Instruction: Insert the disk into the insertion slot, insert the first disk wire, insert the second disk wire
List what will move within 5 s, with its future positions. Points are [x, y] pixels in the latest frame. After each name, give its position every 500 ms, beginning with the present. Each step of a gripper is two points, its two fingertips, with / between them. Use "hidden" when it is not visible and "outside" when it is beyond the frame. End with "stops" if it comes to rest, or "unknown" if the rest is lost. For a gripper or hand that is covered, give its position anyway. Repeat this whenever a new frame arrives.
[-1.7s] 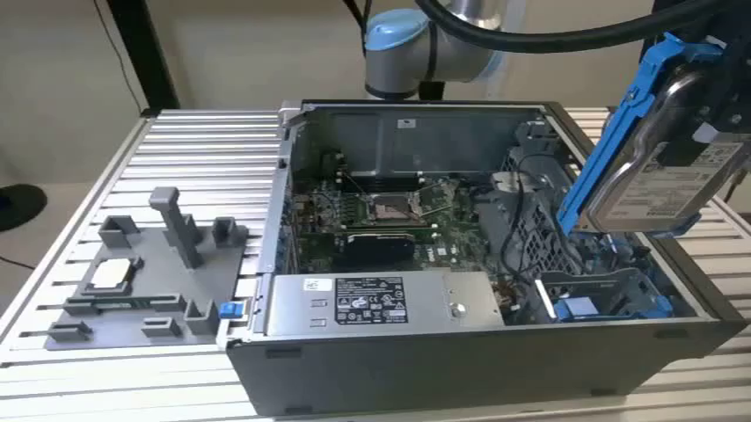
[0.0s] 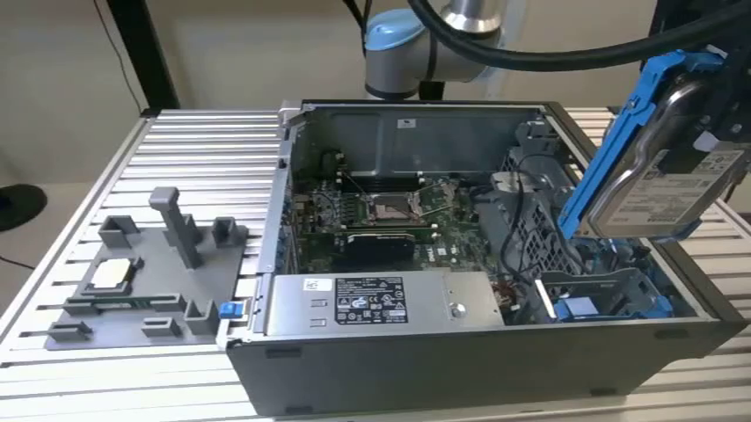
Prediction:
hard disk in blue caddy: [661, 156] [658, 166] [656, 176] [652, 186] [647, 194] [641, 202] [635, 211] [629, 219] [623, 228] [618, 235] [613, 242]
gripper: [658, 157]/[658, 157] [663, 171]/[663, 171] [660, 181]/[660, 181] [653, 190]/[653, 190] [648, 198]/[648, 198] [643, 204]/[643, 204] [639, 212]/[639, 212] [638, 220]/[638, 220] [635, 227]/[635, 227] [630, 233]/[630, 233] [625, 237]/[625, 237]

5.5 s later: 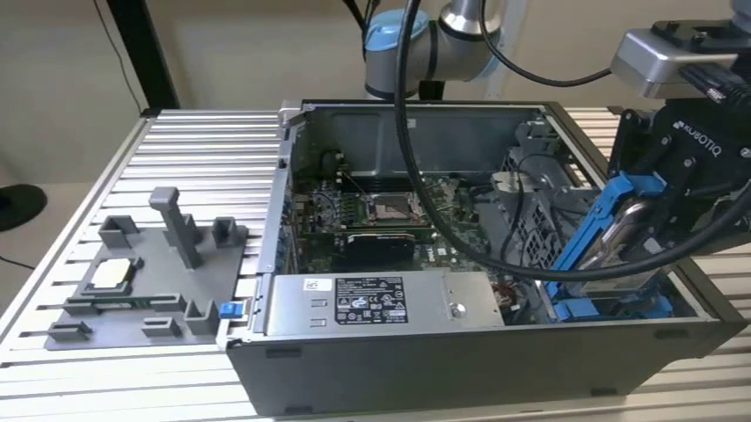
hard disk in blue caddy: [609, 249] [605, 255] [599, 265] [592, 279] [585, 293] [578, 308] stops
gripper: [620, 243]/[620, 243] [616, 249]/[616, 249] [612, 254]/[612, 254] [596, 211]/[648, 285] [597, 209]/[650, 283] [604, 197]/[660, 272] [605, 191]/[660, 263] [604, 181]/[658, 249] stops

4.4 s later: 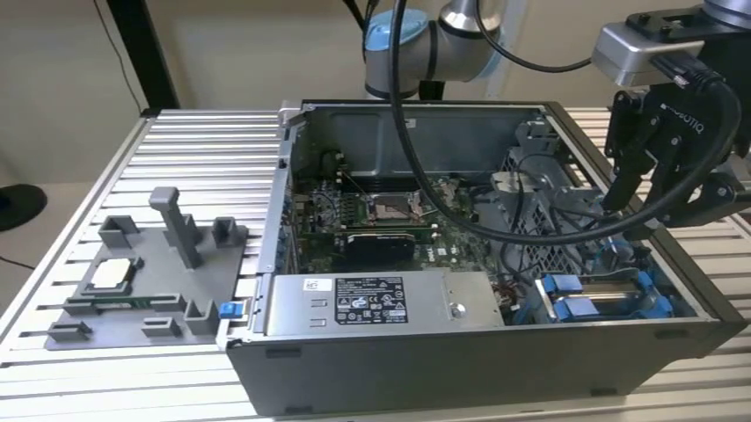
gripper: [604, 180]/[658, 247] [604, 181]/[658, 247] [602, 182]/[659, 247] [598, 184]/[655, 249] [594, 183]/[650, 245] stops

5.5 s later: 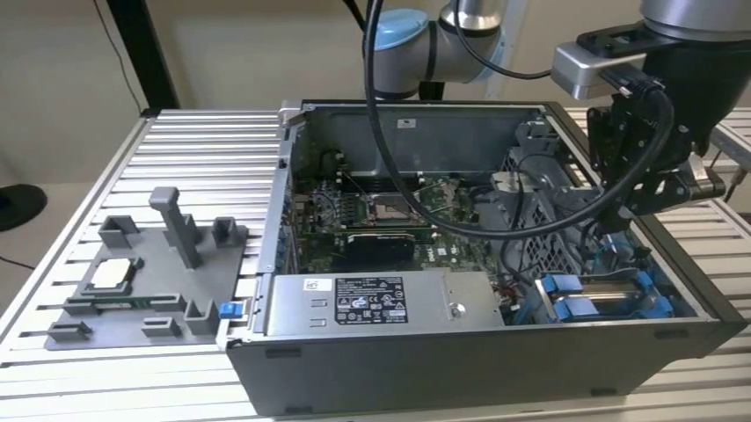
black disk wire: [577, 218] [581, 215] [586, 212] [590, 213] [593, 215] stops
gripper: [608, 222]/[608, 222] [610, 223]/[610, 223] [620, 226]/[620, 226] [625, 231]/[625, 231] [631, 236]/[631, 236] [630, 241]/[630, 241] [626, 245]/[626, 245] stops

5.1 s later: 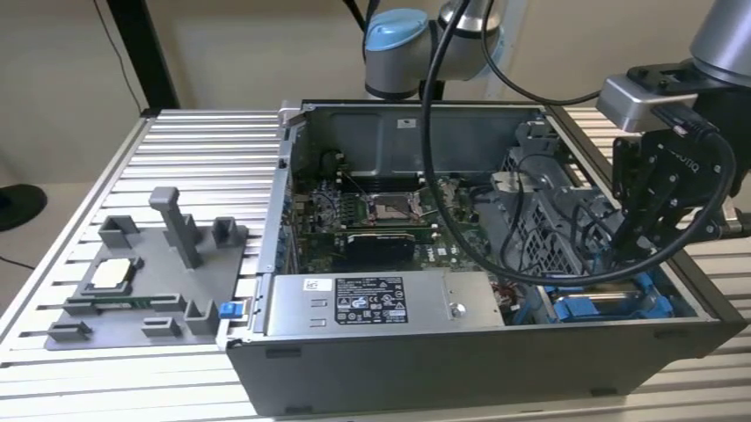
gripper: [624, 249]/[624, 249] [624, 250]/[624, 250] [623, 253]/[623, 253] [621, 256]/[621, 256] [622, 257]/[622, 257] [626, 260]/[626, 260] [626, 260]/[626, 260] [625, 261]/[625, 261] [623, 264]/[623, 264] stops

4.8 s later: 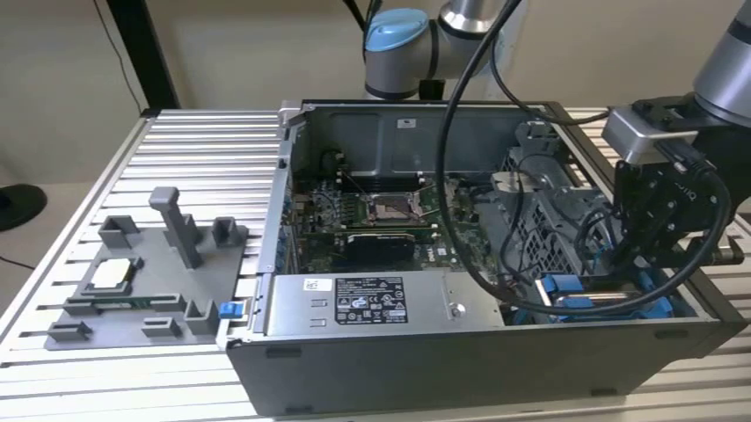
gripper: [621, 266]/[621, 266] [620, 268]/[620, 268] [619, 269]/[619, 269] [616, 272]/[616, 272] [614, 274]/[614, 274] [615, 272]/[615, 272] [623, 262]/[623, 262] [633, 249]/[633, 249] [635, 247]/[635, 247] stops

